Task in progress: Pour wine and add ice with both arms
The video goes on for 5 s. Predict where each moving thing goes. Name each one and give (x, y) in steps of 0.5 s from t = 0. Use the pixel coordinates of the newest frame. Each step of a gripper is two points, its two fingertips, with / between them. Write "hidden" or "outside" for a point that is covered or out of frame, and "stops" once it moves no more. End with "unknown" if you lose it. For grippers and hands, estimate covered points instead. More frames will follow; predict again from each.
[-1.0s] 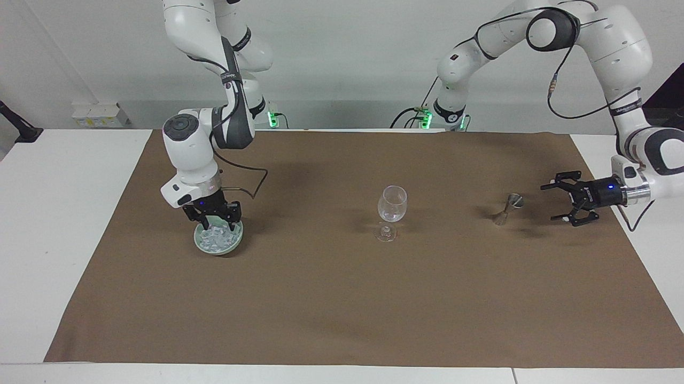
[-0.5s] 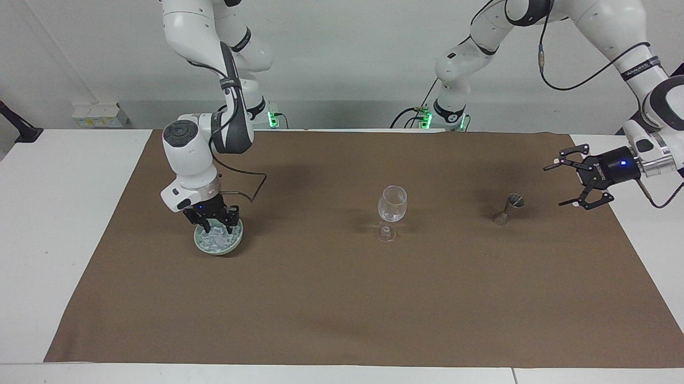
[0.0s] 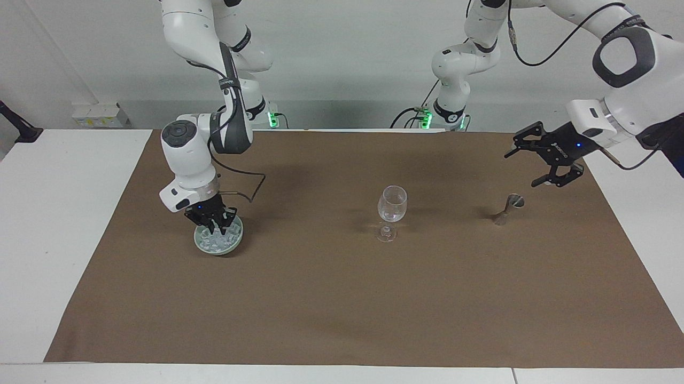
clear ice cube: (218, 230) (216, 229) (237, 210) (304, 183) (355, 165) (386, 172) (393, 184) (395, 190) (394, 196) (393, 205) (392, 212)
robot's left gripper: (506, 157)/(532, 182) (500, 148)/(537, 155) (504, 133)/(543, 134) (511, 133)/(549, 131) (511, 137)/(548, 135) (519, 143)/(556, 143) (518, 143)/(555, 143) (529, 143)/(567, 142) (529, 144)/(568, 143) stops
robot's right gripper: (214, 232)/(223, 233) (209, 235)/(219, 235) (229, 210)/(240, 210) (300, 182)/(311, 182) (349, 163)/(360, 163) (384, 174)/(394, 173) (391, 186)/(401, 185) (390, 191)/(400, 190) (390, 191)/(400, 190) (388, 190)/(403, 189) (348, 189)/(379, 188)

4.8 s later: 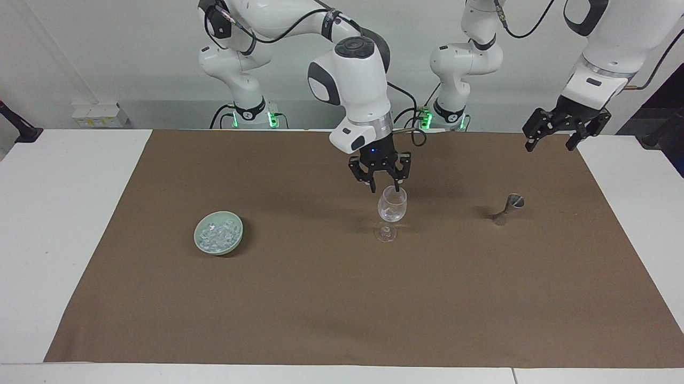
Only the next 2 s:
robot's right gripper: (372, 191)/(394, 190) (298, 175)/(334, 176) (229, 146)/(267, 146) (208, 145)/(247, 145) (198, 151)/(238, 149)

